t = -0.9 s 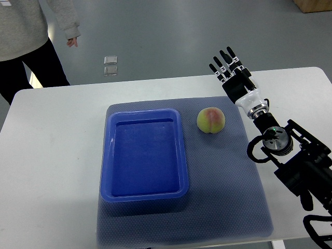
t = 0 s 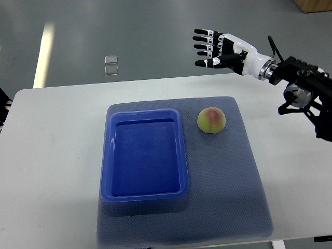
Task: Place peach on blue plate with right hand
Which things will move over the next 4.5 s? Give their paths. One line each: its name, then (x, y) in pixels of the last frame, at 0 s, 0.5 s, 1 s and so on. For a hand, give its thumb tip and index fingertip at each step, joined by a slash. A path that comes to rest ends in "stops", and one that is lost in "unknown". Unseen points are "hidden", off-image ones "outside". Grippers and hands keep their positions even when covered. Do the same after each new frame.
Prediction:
yellow-red peach: (211, 120) (211, 120) (211, 120) (209, 123) (207, 98) (175, 88) (151, 120) (136, 154) (133, 155) (133, 156)
black and white robot hand: (196, 63)/(195, 31) (228, 100)/(210, 74) (215, 119)/(198, 93) (210, 128)/(198, 110) (208, 106)/(195, 88) (177, 97)/(161, 77) (154, 129)/(137, 110) (143, 146)/(127, 127) (167, 54)/(157, 28) (236, 35)/(222, 5)

